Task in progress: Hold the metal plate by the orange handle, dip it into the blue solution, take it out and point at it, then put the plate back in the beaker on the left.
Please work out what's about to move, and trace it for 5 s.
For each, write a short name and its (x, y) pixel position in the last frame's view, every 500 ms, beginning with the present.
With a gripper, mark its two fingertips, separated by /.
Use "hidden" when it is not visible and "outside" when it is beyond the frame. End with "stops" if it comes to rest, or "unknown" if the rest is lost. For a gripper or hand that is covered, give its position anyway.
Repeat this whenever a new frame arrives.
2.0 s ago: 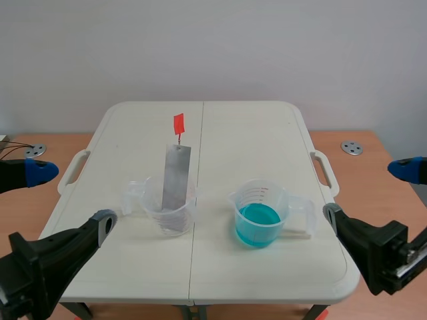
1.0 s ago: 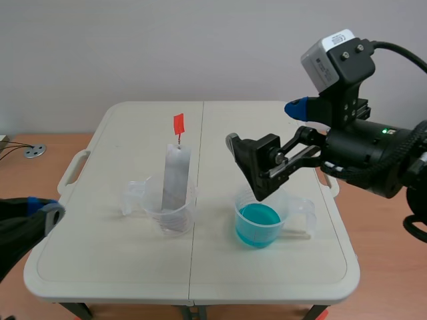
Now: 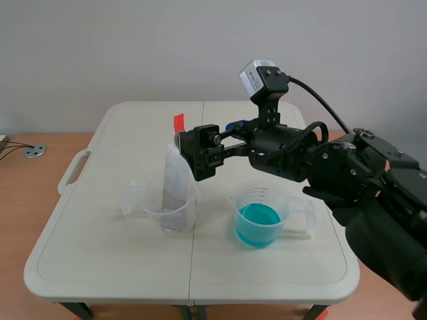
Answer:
metal plate with orange handle: (175, 181) (175, 181) (175, 181) (175, 181) (174, 181) (170, 176) (162, 167) (153, 157) (144, 132) (167, 108) (211, 83)
robot's left gripper: outside outside outside outside outside outside outside outside outside outside (17, 224)/(17, 224)
robot's right gripper: (186, 135)/(232, 129) (172, 120)/(217, 121) (163, 101)/(208, 106) (147, 116)/(190, 121) (153, 117)/(179, 120) (165, 118)/(169, 119) (151, 122)/(152, 122) (132, 105)/(133, 105) (118, 81)/(119, 80) (102, 19)/(103, 18) outside

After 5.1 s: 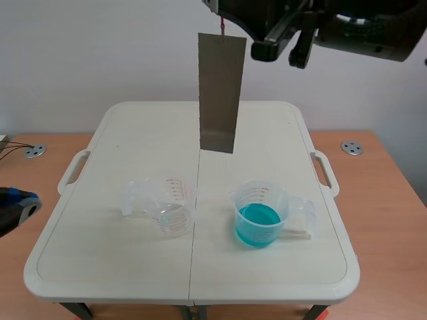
metal plate with orange handle: (220, 79) (241, 94) (263, 110) (270, 114) (272, 116) (273, 117) (276, 130) (274, 151) (269, 175) (264, 198) (263, 199)
robot's left gripper: (36, 218)/(36, 218) (114, 196)/(114, 196) (172, 186)/(172, 186) (201, 189)/(201, 189) (206, 187)/(206, 187) (206, 187)/(206, 187) (107, 148)/(107, 148) outside outside outside outside
robot's right gripper: outside (260, 9)/(262, 9) (260, 35)/(262, 34) (274, 31)/(275, 31) (274, 34)/(275, 34) (273, 34)/(275, 34) (279, 52)/(280, 52) (276, 90)/(277, 90) (261, 128)/(262, 128) (260, 145)/(261, 145) (257, 149)/(258, 149)

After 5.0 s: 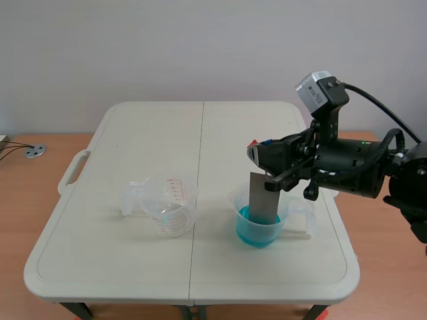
metal plate with orange handle: (263, 199) (264, 200) (264, 200) (263, 199) (263, 190) (264, 155) (261, 128) (261, 120) (262, 116) (264, 115) (266, 115)
robot's left gripper: outside outside outside outside outside outside outside outside (74, 225)/(74, 225) (168, 207)/(168, 207) (194, 189)/(194, 189)
robot's right gripper: (257, 149)/(258, 149) (256, 149)/(257, 149) (256, 149)/(257, 149) (256, 149)/(257, 149) (252, 135)/(253, 135) (259, 93)/(260, 93) (249, 56)/(250, 56) (254, 38)/(256, 37) stops

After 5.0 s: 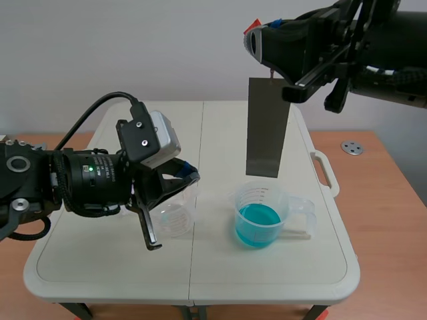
metal plate with orange handle: (266, 115) (266, 115) (266, 115) (266, 115) (266, 115) (263, 111) (239, 99) (187, 84) (158, 100) (155, 131) (151, 163)
robot's left gripper: (194, 189)/(194, 189) (207, 193)/(207, 193) (197, 187)/(197, 187) (11, 156)/(11, 156) outside outside outside outside outside outside outside
robot's right gripper: (257, 36)/(258, 36) (257, 36)/(258, 36) (257, 36)/(258, 36) (257, 36)/(258, 36) (257, 36)/(258, 36) (257, 36)/(258, 36) (225, 7)/(227, 7) outside (119, 14)/(120, 13) (117, 77)/(119, 77) (126, 109)/(127, 109)

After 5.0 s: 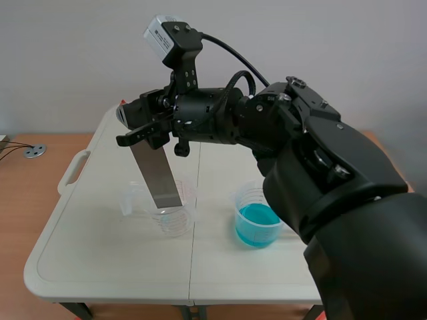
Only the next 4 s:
metal plate with orange handle: (151, 163) (154, 172) (158, 181) (163, 180) (167, 179) stops
robot's left gripper: outside outside outside outside outside outside outside outside/(36, 198) (38, 141)/(103, 193)
robot's right gripper: (126, 109)/(127, 109) (136, 119)/(138, 119) (140, 132)/(141, 132) (142, 132)/(148, 131) (132, 136)/(172, 130) (172, 122)/(219, 107) (236, 144)/(291, 114) (275, 179)/(338, 140) (292, 204)/(356, 162)

